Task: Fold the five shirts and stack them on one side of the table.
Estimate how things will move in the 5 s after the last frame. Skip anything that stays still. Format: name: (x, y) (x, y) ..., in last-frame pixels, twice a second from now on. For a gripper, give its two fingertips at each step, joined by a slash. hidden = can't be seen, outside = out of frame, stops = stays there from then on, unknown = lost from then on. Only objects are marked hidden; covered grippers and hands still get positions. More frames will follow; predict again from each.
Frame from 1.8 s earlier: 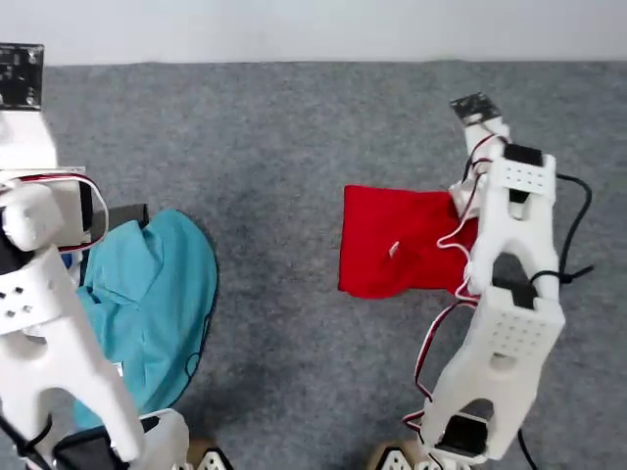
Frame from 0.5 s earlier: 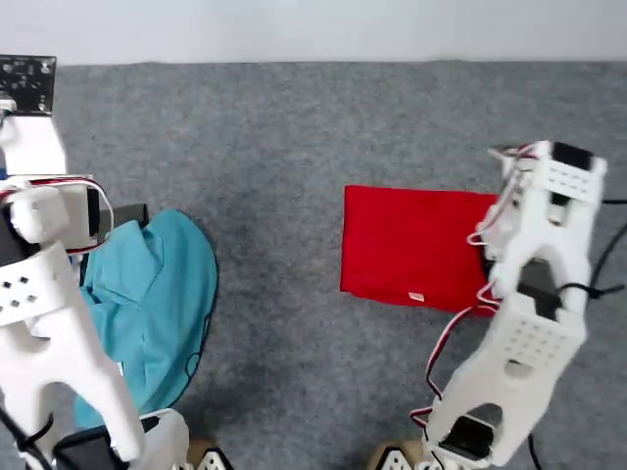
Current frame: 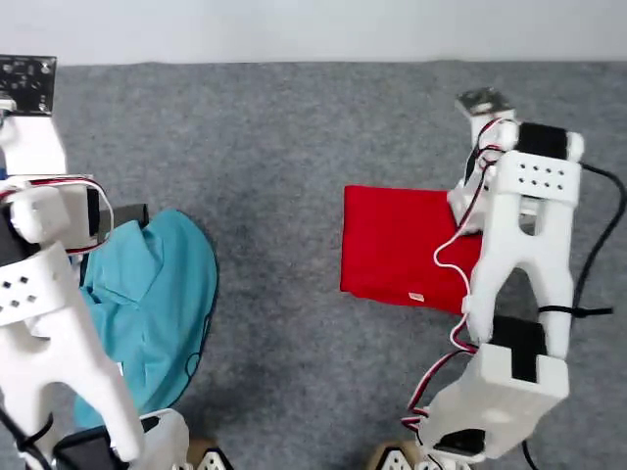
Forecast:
right gripper: (470, 231)/(500, 227) (477, 216)/(506, 216) (481, 205)/(511, 208) (479, 209)/(505, 212) (480, 210)/(492, 210) (472, 195)/(484, 194) (468, 198)/(480, 196) (467, 229)/(480, 226) (468, 271)/(484, 271) (462, 256)/(483, 257) (454, 250)/(474, 253)

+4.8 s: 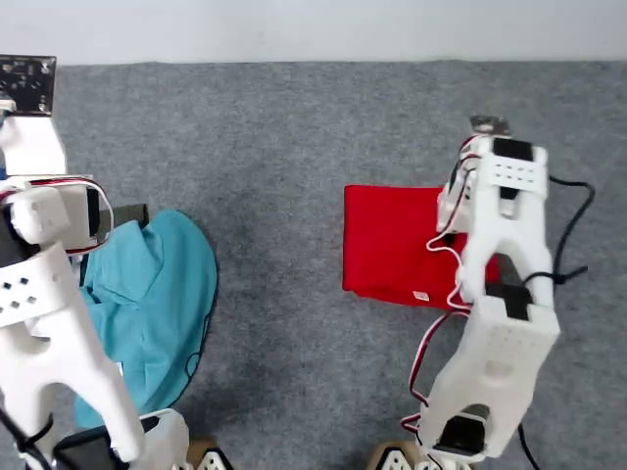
red folded shirt: (422, 247) (432, 254) (441, 252) (444, 223) (443, 217) (443, 217) (443, 217) (444, 215) (475, 225) (534, 249) (570, 263)
right gripper: (448, 247)/(470, 251) (462, 255)/(480, 256) (476, 251)/(488, 248) (480, 203)/(492, 198) (473, 168)/(491, 172) (447, 205)/(479, 224) (422, 231)/(482, 263) (433, 231)/(470, 253) (483, 245)/(495, 251) (554, 272)/(566, 279) (605, 286)/(615, 294)

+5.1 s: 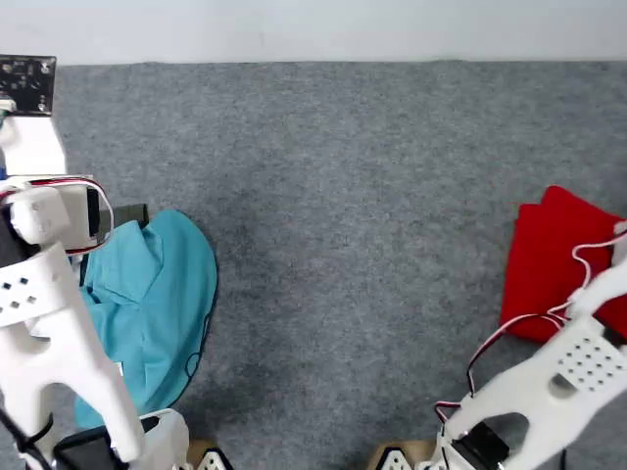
red folded shirt: (577, 266) (572, 267) (568, 268) stops
teal printed T-shirt: (140, 316) (140, 316) (140, 316) (140, 316) (140, 316) (140, 316) (142, 312) (137, 272) (266, 211) (287, 218) (273, 242)
left gripper: (90, 274)/(76, 276) (90, 274)/(76, 276) (90, 274)/(76, 276) (90, 274)/(76, 276) (138, 266)/(104, 260) (169, 314)/(119, 289) (151, 310)/(133, 301) (143, 232)/(134, 230) (248, 146)/(237, 142) (221, 183)/(210, 179) (155, 249)/(145, 248)
right gripper: (615, 289)/(625, 297) (586, 275)/(602, 284) (558, 261)/(578, 271) (529, 247)/(555, 258) (500, 283)/(519, 288) (486, 319)/(502, 323) (484, 326)/(500, 330) (484, 326)/(500, 330) (484, 326)/(500, 330) (440, 298)/(459, 294) (385, 263)/(409, 250)

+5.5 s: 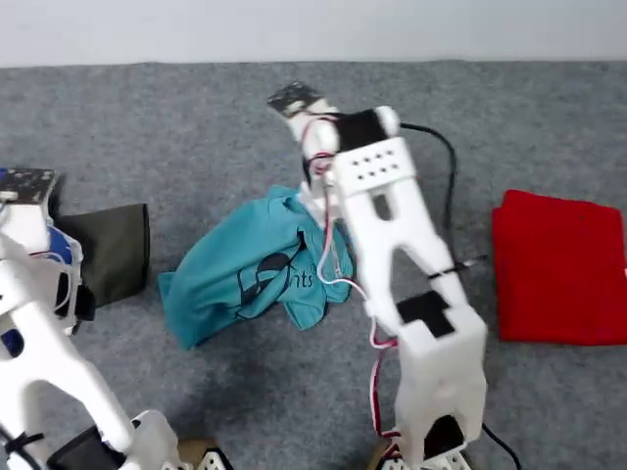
teal printed T-shirt: (259, 266) (259, 266) (265, 284) (274, 286) (274, 286) (276, 287) (281, 289) stops
left gripper: (89, 316)/(79, 317) (79, 322)/(69, 323) stops
right gripper: (330, 228)/(359, 206) (295, 243)/(313, 227) (328, 297)/(338, 289) (389, 311)/(402, 302) (341, 262)/(366, 243) (322, 268)/(341, 254) (376, 298)/(386, 291) (397, 307)/(412, 299) (366, 295)/(383, 285) (335, 283)/(353, 271) (305, 271)/(323, 258)

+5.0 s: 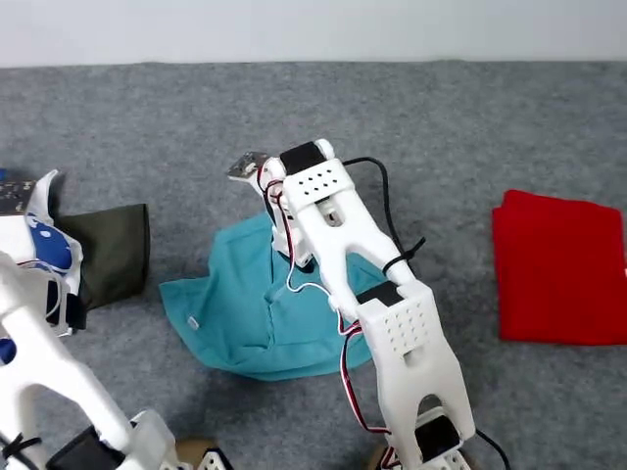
teal printed T-shirt: (285, 291) (285, 291) (315, 284) (348, 282) (345, 284) (345, 284) (347, 273) (342, 220) (328, 152) (330, 151) (333, 197)
left gripper: (79, 326)/(70, 327) (79, 326)/(70, 327) (90, 319)/(79, 320) (163, 290)/(142, 285) (213, 273)/(170, 255) (221, 258)/(191, 247) (208, 238)/(199, 235) (180, 162)/(171, 159) (132, 86)/(116, 82) (117, 82)/(95, 76) (143, 119)/(127, 113)
right gripper: (305, 271)/(323, 258) (311, 269)/(320, 262) (411, 241)/(421, 234) (484, 253)/(494, 246) (472, 258)/(482, 251) (470, 258)/(480, 251) (474, 239)/(484, 232) (492, 162)/(502, 155) (531, 58)/(544, 52) (553, 27)/(567, 21) (530, 62)/(543, 55)

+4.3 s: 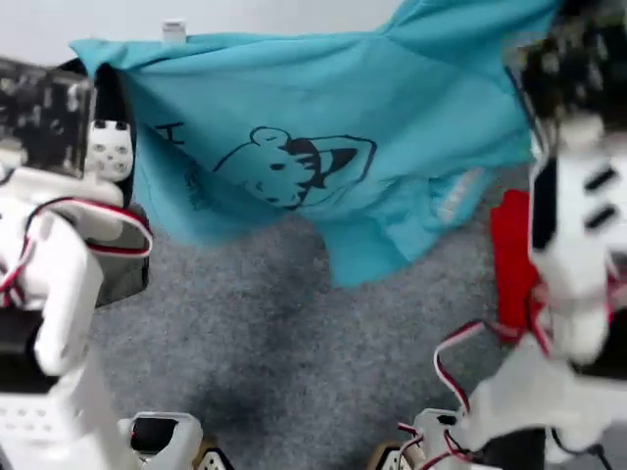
teal printed T-shirt: (328, 132) (332, 178) (336, 225) (341, 232) (344, 201) (343, 203) (345, 198) (347, 193) (352, 199) (351, 216) (349, 225)
left gripper: (106, 67)/(82, 61) (133, 104)/(114, 98) (159, 141)/(146, 136) (197, 151)/(188, 146) (215, 126)/(205, 121) (217, 117)/(206, 113) (215, 103)/(204, 99) (212, 90)/(202, 85) (231, 114)/(220, 108) (231, 130)/(205, 117) (222, 135)/(190, 121)
right gripper: (562, 14)/(577, 8) (539, 48)/(553, 42) (516, 82)/(528, 76) (491, 73)/(503, 67) (468, 25)/(479, 20) (461, 40)/(472, 34) (475, 35)/(486, 29) (489, 29)/(501, 24) (490, 24)/(502, 19) (472, 58)/(506, 38) (483, 82)/(529, 53)

